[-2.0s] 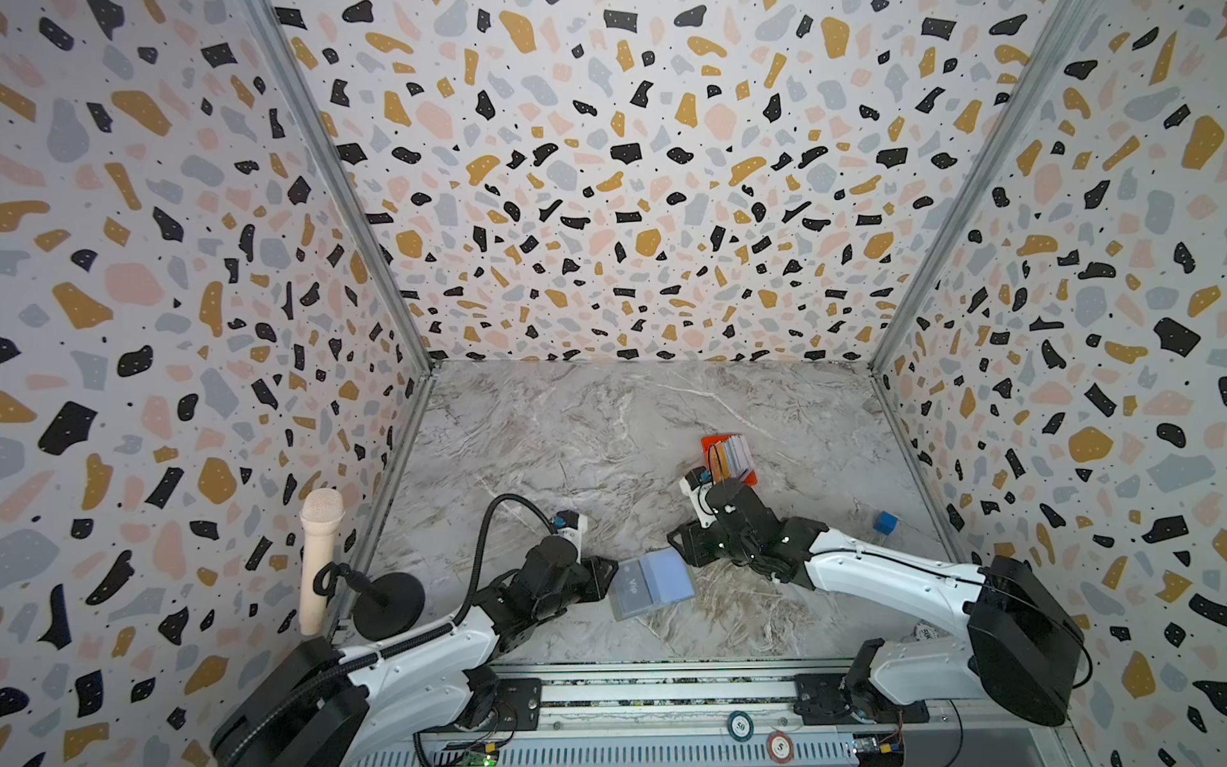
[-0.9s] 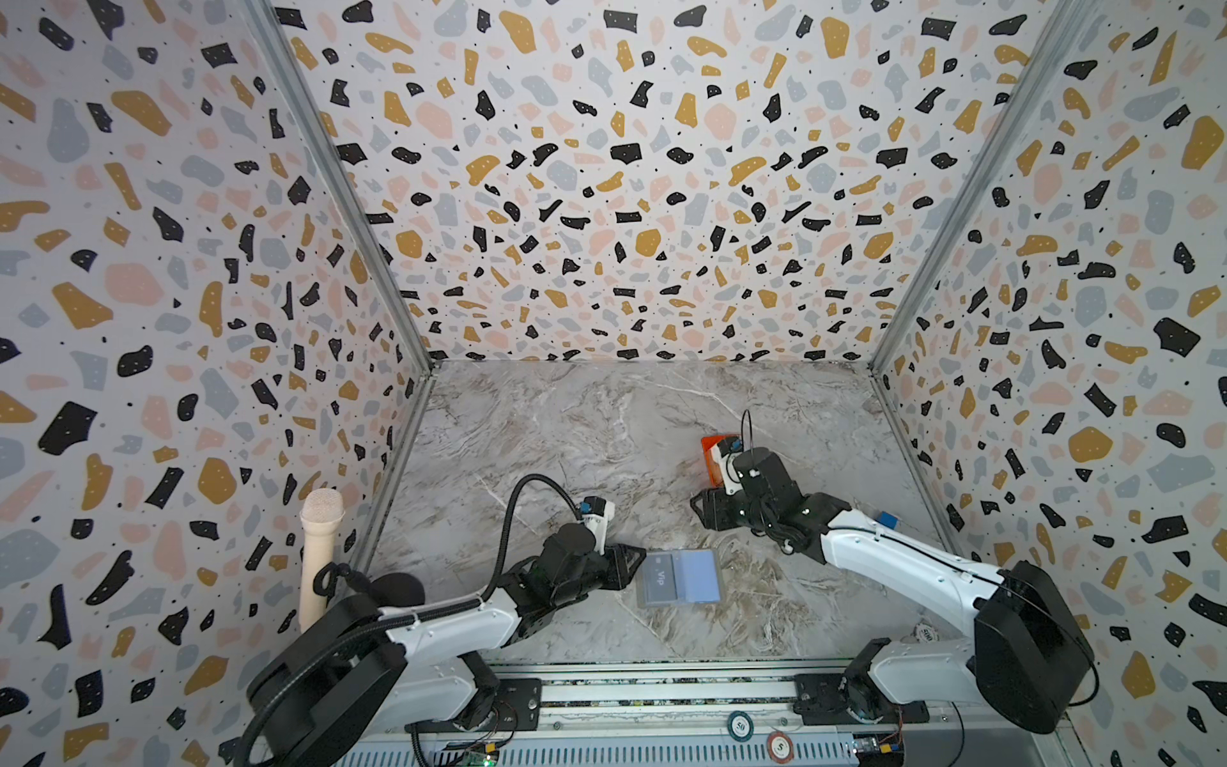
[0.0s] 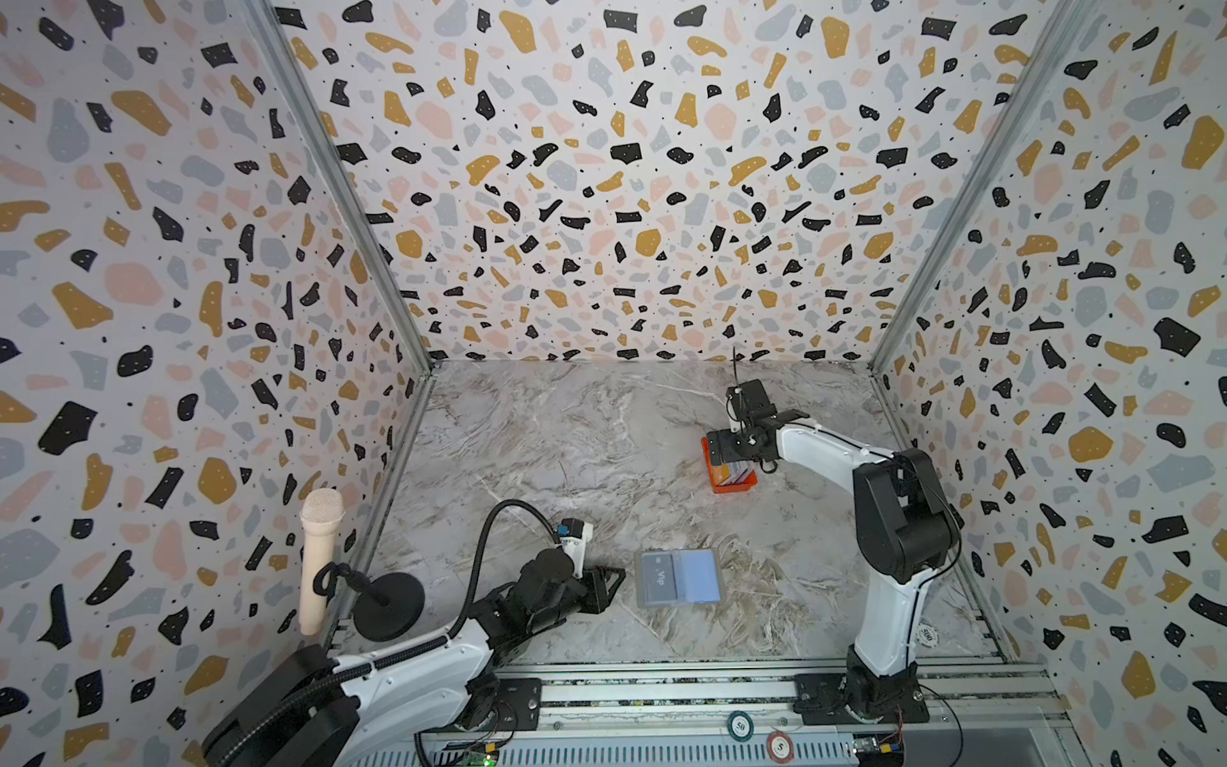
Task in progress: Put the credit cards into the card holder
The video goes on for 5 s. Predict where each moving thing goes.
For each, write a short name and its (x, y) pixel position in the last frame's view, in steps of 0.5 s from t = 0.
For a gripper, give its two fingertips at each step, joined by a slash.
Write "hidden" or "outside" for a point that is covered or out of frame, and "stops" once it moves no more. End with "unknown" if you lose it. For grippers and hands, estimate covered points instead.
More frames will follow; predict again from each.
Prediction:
red card tray: (729, 462) (729, 462) (735, 460) (748, 460) (752, 460) (752, 460) (752, 460) (754, 461) (757, 462) (762, 462) (770, 462)
yellow credit card: (717, 462) hidden hidden (742, 464) (746, 464) (742, 462) (742, 462) (742, 462) hidden hidden hidden
robot's right gripper: (712, 451)/(752, 445) (714, 466)/(748, 460) (723, 461)/(760, 453) (740, 451)/(778, 445) (745, 451)/(776, 446) (746, 445)/(767, 441) (733, 448)/(770, 440) (734, 462)/(771, 453) (744, 460)/(779, 451) (757, 449)/(783, 443) (765, 446)/(772, 444)

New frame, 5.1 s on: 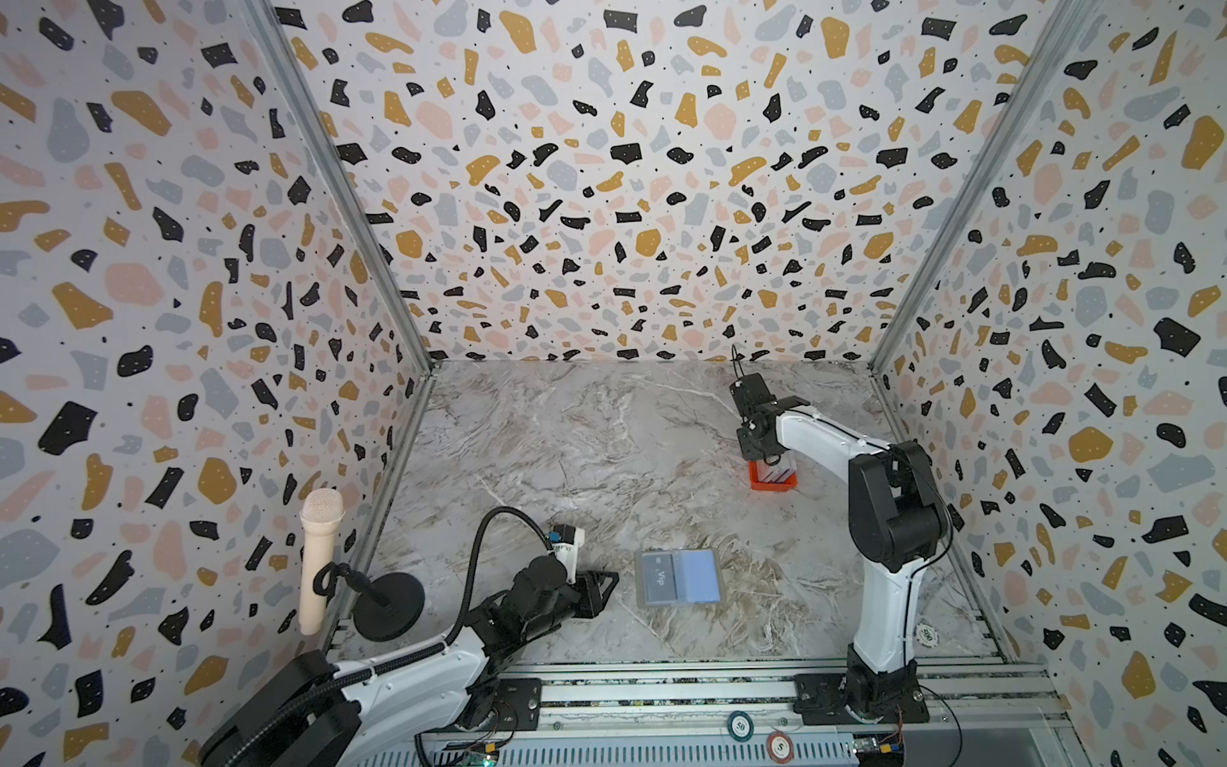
yellow credit card: hidden hidden hidden (647, 512) (639, 536) (651, 553) (663, 569) (683, 565) (690, 556) stops
robot's left gripper: (604, 577)/(617, 577) (604, 574)/(617, 574) (613, 556)/(625, 555) (623, 528)/(630, 530) (626, 523)/(627, 524) (640, 534)/(640, 534) (655, 556)/(655, 556) (641, 547)/(648, 549) (643, 578)/(643, 578) stops
robot's right gripper: (765, 446)/(772, 444) (765, 441)/(765, 441) (698, 448)/(699, 448) (646, 511)/(646, 510) (636, 538)/(636, 538) (662, 548)/(667, 536) (666, 566)/(667, 562) (690, 559)/(690, 559) (696, 551)/(696, 551) stops

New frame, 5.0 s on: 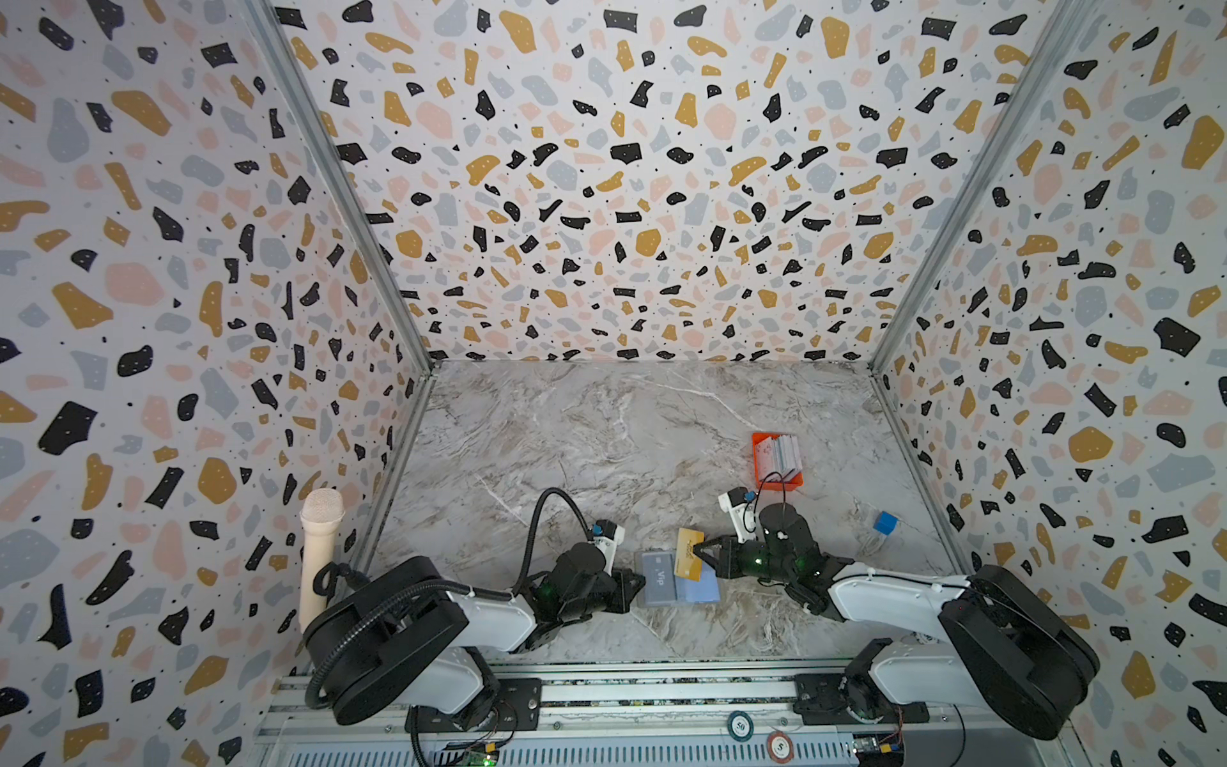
yellow credit card: (688, 554) (686, 556) (683, 572) stops
robot's right gripper: (695, 549)/(695, 549) (692, 551)/(693, 551) (690, 569)/(690, 569) stops

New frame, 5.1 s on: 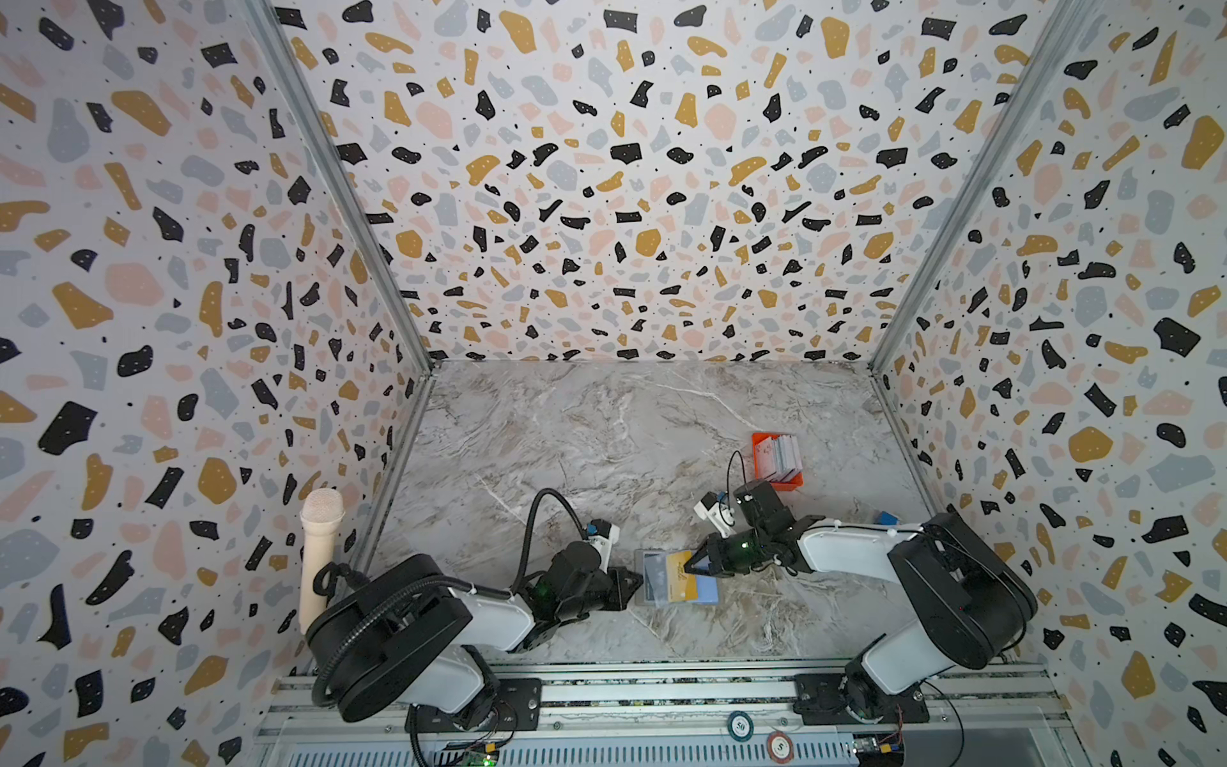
yellow credit card: (683, 577) (671, 581) (673, 581) (673, 581) (664, 583) (653, 584) stops
robot's left gripper: (639, 579)/(642, 580) (635, 577)/(638, 577) (638, 573)/(638, 573) (640, 571)/(640, 571) (623, 581)/(624, 581) stops
robot's right gripper: (685, 570)/(686, 570) (675, 574)/(676, 574) (679, 574)/(679, 574) (677, 575)/(677, 575) (670, 575)/(670, 575) (654, 578)/(654, 578) (656, 571)/(670, 571) (666, 580)/(667, 580) (661, 582)/(661, 582) (658, 584)/(662, 582) (650, 587)/(663, 579)

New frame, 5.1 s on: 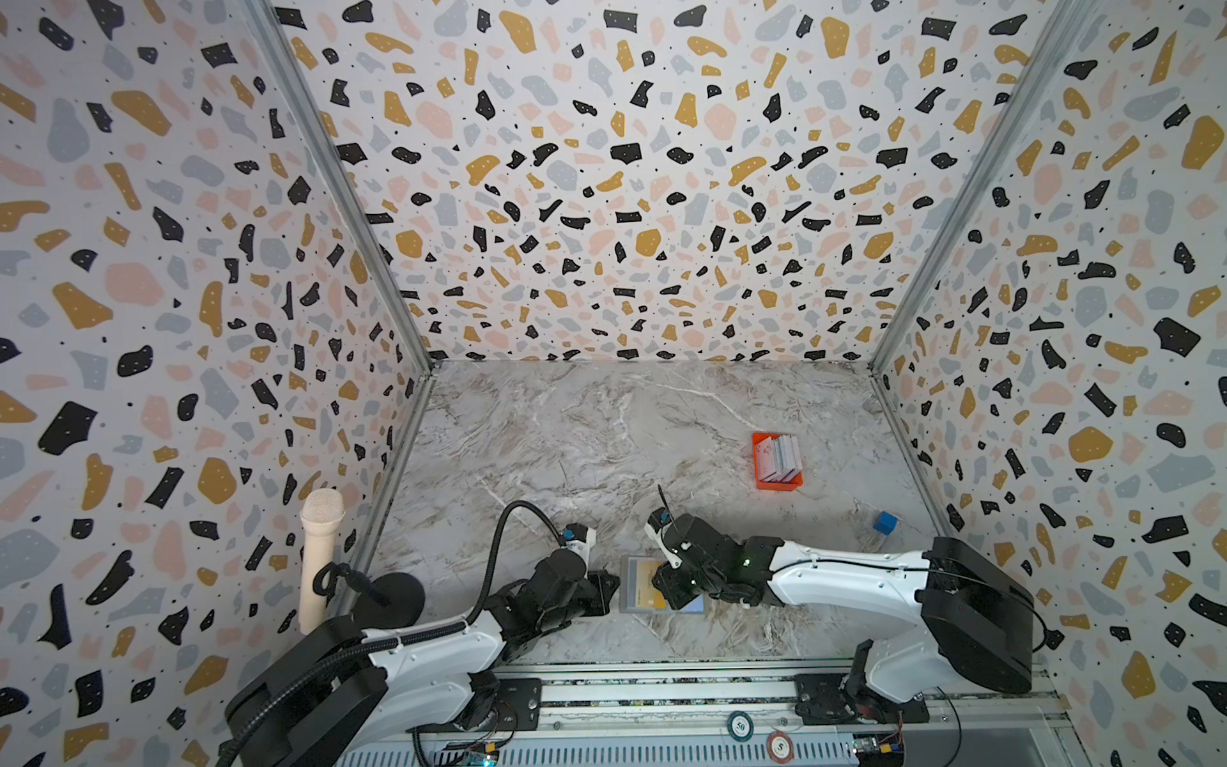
robot's left gripper: (617, 581)/(618, 581) (617, 586)/(617, 586) (620, 587)/(620, 587) (615, 581)/(617, 581) (612, 581)/(622, 579) (613, 582)/(626, 580) (618, 582)/(632, 579) (618, 579)/(631, 576) (626, 574)/(637, 571) (639, 575)/(650, 572) (661, 575)/(672, 573)
robot's right gripper: (654, 582)/(662, 577) (668, 579)/(669, 579) (661, 581)/(662, 581) (660, 582)/(660, 582) (662, 576)/(676, 569) (686, 586)/(708, 578) (683, 587)/(704, 580) (679, 585)/(700, 578) (660, 585)/(680, 578) (662, 584)/(683, 575) (689, 568)/(712, 561)

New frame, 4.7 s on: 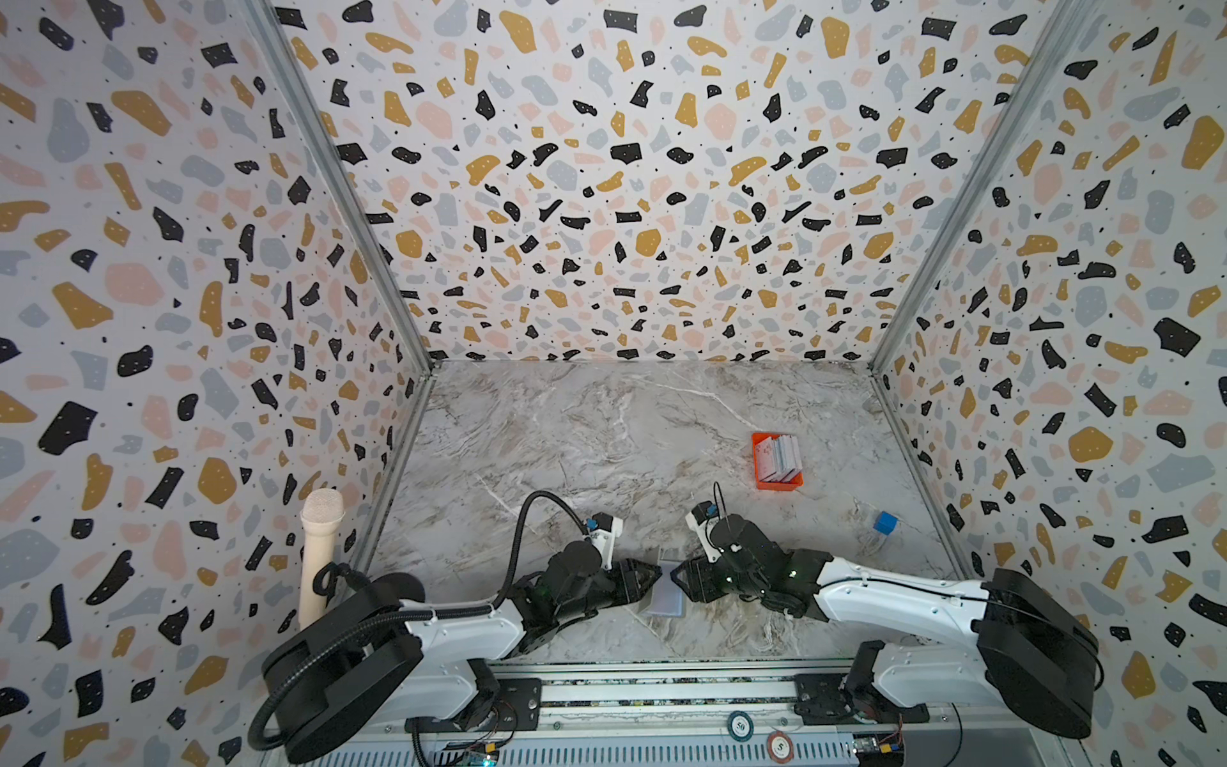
robot's left gripper: (649, 574)/(660, 572) (669, 581)/(682, 580) (663, 573)/(668, 574) (661, 594)/(661, 594) stops
robot's right gripper: (673, 575)/(694, 567) (698, 567)/(721, 560) (701, 573)/(723, 567) (694, 578)/(716, 573) (684, 593)/(701, 589) (697, 588)/(697, 588) (699, 575)/(701, 574) (697, 568)/(710, 566) (699, 577)/(701, 577) (689, 579)/(689, 579) (677, 578)/(677, 578)

